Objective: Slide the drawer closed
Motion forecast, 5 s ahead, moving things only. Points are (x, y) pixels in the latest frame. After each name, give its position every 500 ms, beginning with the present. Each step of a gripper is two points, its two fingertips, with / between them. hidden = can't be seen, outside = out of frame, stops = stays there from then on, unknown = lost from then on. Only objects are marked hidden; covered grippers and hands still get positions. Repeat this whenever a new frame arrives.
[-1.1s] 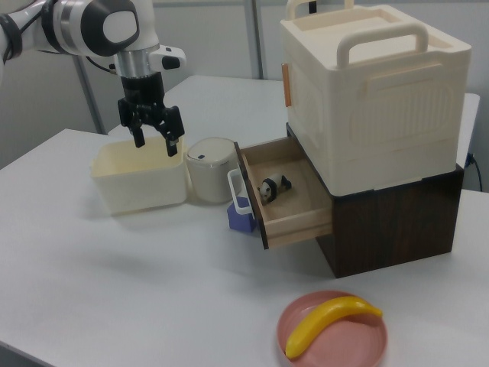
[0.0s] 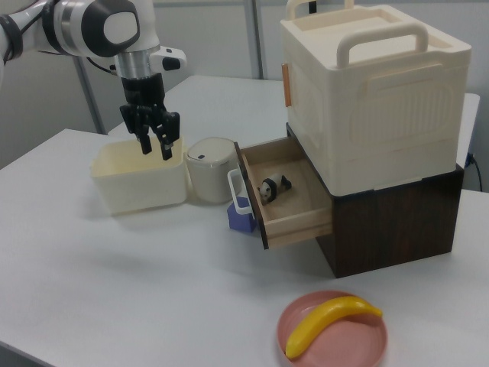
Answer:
wooden drawer with white handle: (284, 191) (285, 191) (287, 191) (297, 189) (319, 184) (337, 180) (339, 180) (340, 180) (340, 180) (341, 180) (345, 179)
gripper: (170, 159)/(149, 153) (162, 178)/(162, 178) (206, 193)/(206, 193) (248, 196)/(248, 196) (291, 177)/(291, 177) (291, 177)/(291, 177) (304, 163)/(304, 163) (308, 156)/(308, 156) (268, 168)/(268, 168) (276, 178)/(276, 177) (289, 171)/(289, 171)

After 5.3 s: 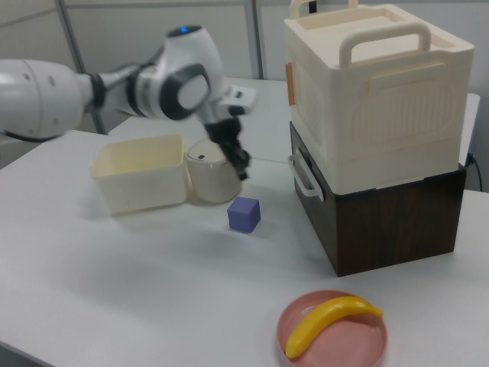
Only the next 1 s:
gripper: (251, 180)/(250, 179) (190, 154)/(169, 147) (192, 155)/(161, 145)

